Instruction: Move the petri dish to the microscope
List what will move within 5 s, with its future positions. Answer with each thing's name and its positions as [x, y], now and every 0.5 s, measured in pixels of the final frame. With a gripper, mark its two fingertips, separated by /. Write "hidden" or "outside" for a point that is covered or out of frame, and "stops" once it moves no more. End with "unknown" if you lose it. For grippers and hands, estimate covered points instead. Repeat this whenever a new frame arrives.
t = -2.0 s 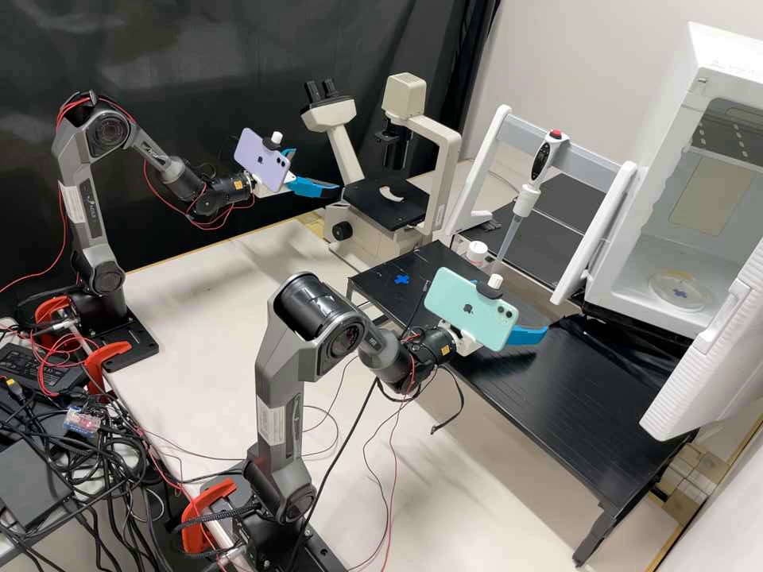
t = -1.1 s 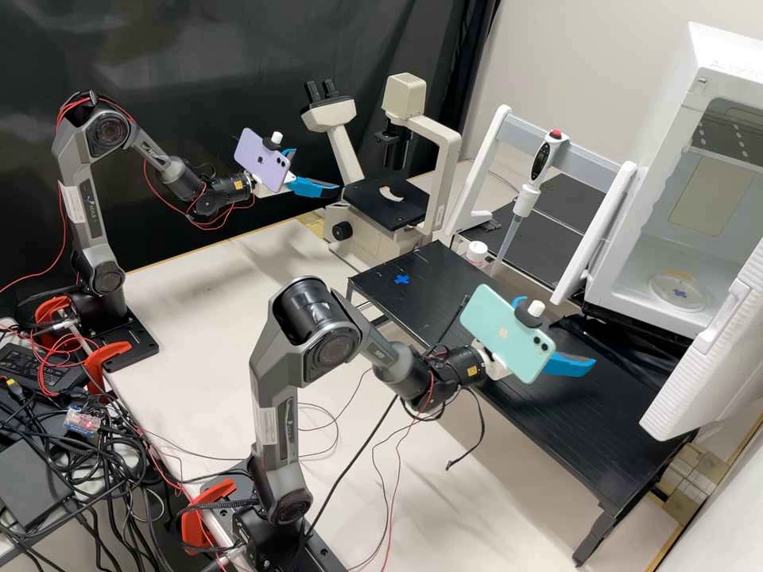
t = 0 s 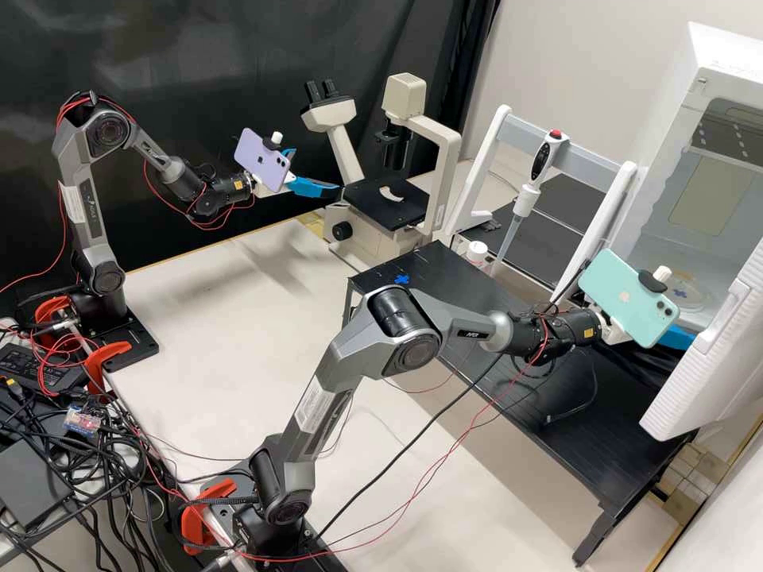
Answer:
robot's right gripper: [710, 342]/[649, 277] [716, 328]/[653, 274] [710, 321]/[672, 288] [708, 319]/[670, 285] [704, 322]/[666, 288] [700, 332]/[664, 297] [692, 331]/[654, 297] [680, 326]/[640, 291] [679, 337]/[640, 300] [647, 359]/[609, 317] [558, 322]/[514, 291]

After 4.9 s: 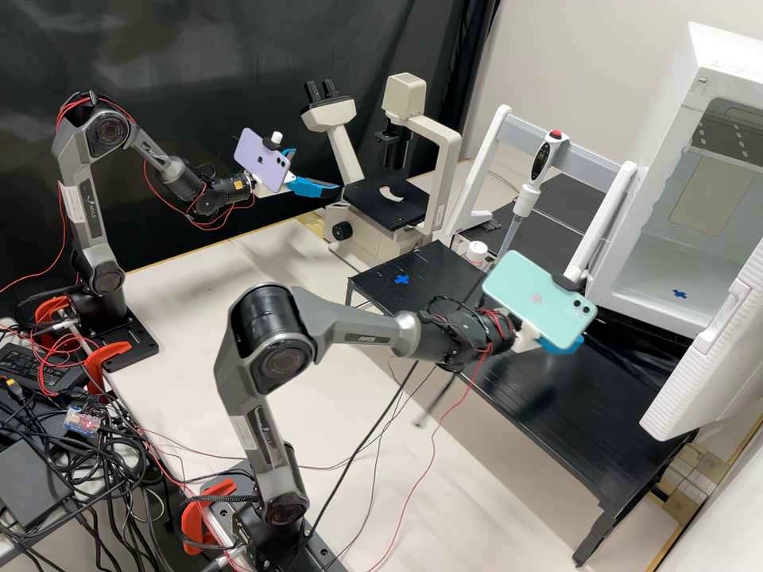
robot's right gripper: [577, 338]/[536, 303] [494, 276]/[446, 258] [452, 242]/[406, 232] [432, 206]/[387, 197] [431, 187]/[388, 179] [407, 196]/[366, 188] [410, 204]/[371, 195] [425, 212]/[387, 200] [418, 213]/[380, 202] [403, 202]/[364, 194] [407, 208]/[369, 199]

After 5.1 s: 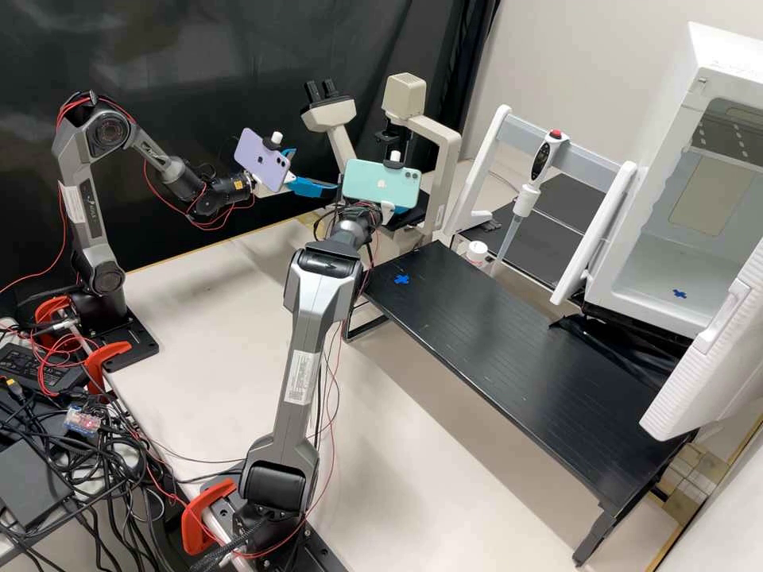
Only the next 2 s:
robot's right gripper: [408, 209]/[370, 199] [417, 212]/[354, 199] [412, 218]/[348, 205] [402, 230]/[332, 227] [427, 261]/[353, 252]

